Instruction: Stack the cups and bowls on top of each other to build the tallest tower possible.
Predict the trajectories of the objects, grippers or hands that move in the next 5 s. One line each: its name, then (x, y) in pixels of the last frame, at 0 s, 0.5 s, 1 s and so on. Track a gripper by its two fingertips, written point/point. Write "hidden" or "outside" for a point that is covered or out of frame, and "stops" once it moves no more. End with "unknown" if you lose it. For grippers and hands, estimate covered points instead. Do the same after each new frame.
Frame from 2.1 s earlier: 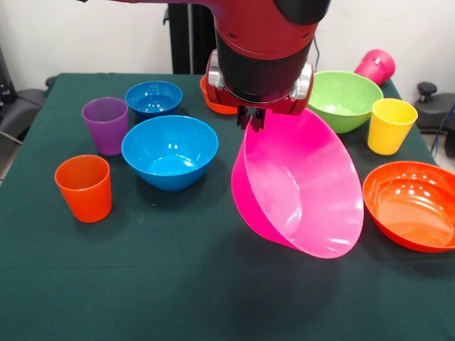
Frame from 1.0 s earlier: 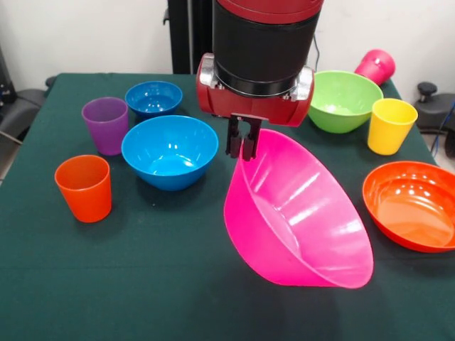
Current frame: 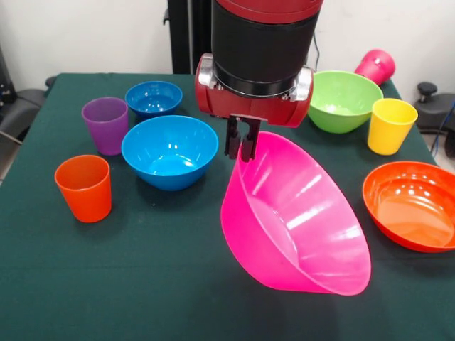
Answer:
large pink bowl: (294, 215) (292, 221) (290, 223) (285, 232) (274, 247) (265, 255) (257, 258) (252, 261) stops
gripper: (243, 161)/(243, 161) (241, 168)/(241, 168) (240, 172)/(240, 172) (235, 177)/(235, 177) (220, 194)/(220, 194) (213, 203)/(213, 203) (204, 202)/(204, 202) (199, 204)/(199, 204) (199, 206)/(199, 206) stops

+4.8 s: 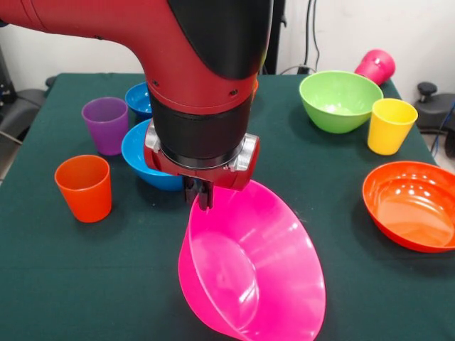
large pink bowl: (252, 262) (252, 262) (241, 269) (207, 270) (193, 270) stops
gripper: (201, 208)/(201, 208) (201, 209)/(201, 209) (206, 210)/(195, 207) (218, 213)/(183, 204) (218, 213)/(183, 204) (218, 213)/(183, 204) (221, 200)/(185, 192) (226, 185)/(188, 176) (230, 182)/(192, 174) stops

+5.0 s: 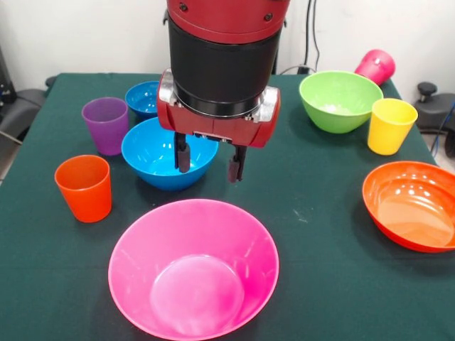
gripper: (230, 182)/(192, 174) (238, 194)/(201, 188) (247, 196)/(211, 191) (250, 195)/(214, 190) (251, 195)/(215, 190) (259, 194)/(223, 190) (281, 194)/(245, 190) (301, 193)/(265, 190) (301, 193)/(265, 190) (302, 191)/(266, 188) (309, 183)/(272, 180)

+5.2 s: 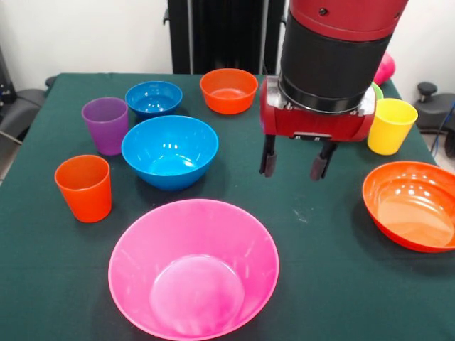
gripper: (315, 180)/(278, 177) (323, 179)/(286, 176) (325, 178)/(288, 175) (339, 179)/(302, 177) (343, 179)/(307, 177) (339, 181)/(303, 178) (336, 184)/(301, 181) (348, 183)/(313, 181) (360, 186)/(327, 184) (356, 192)/(324, 191) (358, 194)/(326, 193)

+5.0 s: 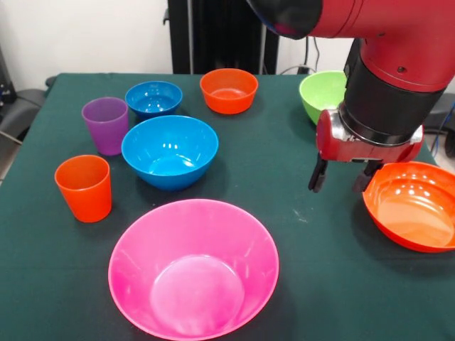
gripper: (356, 194)/(324, 193) (367, 192)/(336, 191) (379, 189)/(348, 188) (375, 187)/(345, 186) (381, 191)/(352, 190) (391, 193)/(363, 193) (374, 197)/(347, 197) (371, 197)/(344, 196) (363, 198)/(336, 197) (358, 199)/(331, 198) (368, 199)/(342, 197)

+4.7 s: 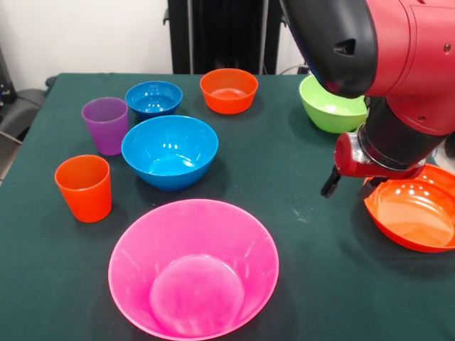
gripper: (361, 199)/(335, 198) (376, 197)/(351, 196) (380, 197)/(354, 196) (371, 201)/(345, 200) (377, 205)/(352, 204) (388, 204)/(364, 203) (376, 208)/(352, 207) (372, 214)/(348, 212) (374, 219)/(350, 218) (376, 223)/(352, 221) (378, 225)/(353, 223)

